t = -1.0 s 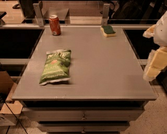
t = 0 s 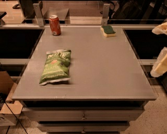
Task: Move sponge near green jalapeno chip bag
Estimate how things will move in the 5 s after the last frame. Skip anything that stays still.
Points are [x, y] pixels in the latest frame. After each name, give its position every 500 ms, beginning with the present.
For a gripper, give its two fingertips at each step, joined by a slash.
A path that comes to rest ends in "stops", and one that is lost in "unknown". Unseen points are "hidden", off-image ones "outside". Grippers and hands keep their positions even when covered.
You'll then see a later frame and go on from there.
robot gripper: [153, 31]/[153, 75] [149, 26]/[146, 64] [144, 23]/[138, 58] [138, 21]/[129, 53] [133, 20]/[120, 48] [129, 20]/[114, 44] [126, 20]/[109, 40] [122, 20]/[104, 37] [119, 20]/[100, 35] [117, 23]/[99, 34] [116, 25]/[99, 34]

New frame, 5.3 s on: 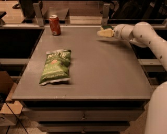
green and yellow sponge: [108, 31] [108, 31] [108, 30] [105, 27] [99, 21] [97, 22] [94, 26] [92, 34] [89, 48] [86, 62] [84, 68]
robot gripper: [115, 27]/[98, 33] [114, 29]/[99, 34] [112, 29]/[101, 33] [109, 27]/[102, 31] [104, 21]/[97, 27] [102, 21]/[94, 28] [99, 23]/[93, 32] [96, 30]/[91, 41] [93, 42]/[90, 55] [89, 55]/[90, 69] [88, 58]/[90, 77]

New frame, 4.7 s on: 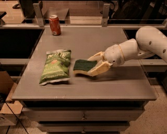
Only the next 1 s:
green and yellow sponge: [85, 67] [83, 69] [81, 70]
robot gripper: [88, 60]/[89, 74] [88, 58]/[90, 78] [87, 55]/[90, 83]

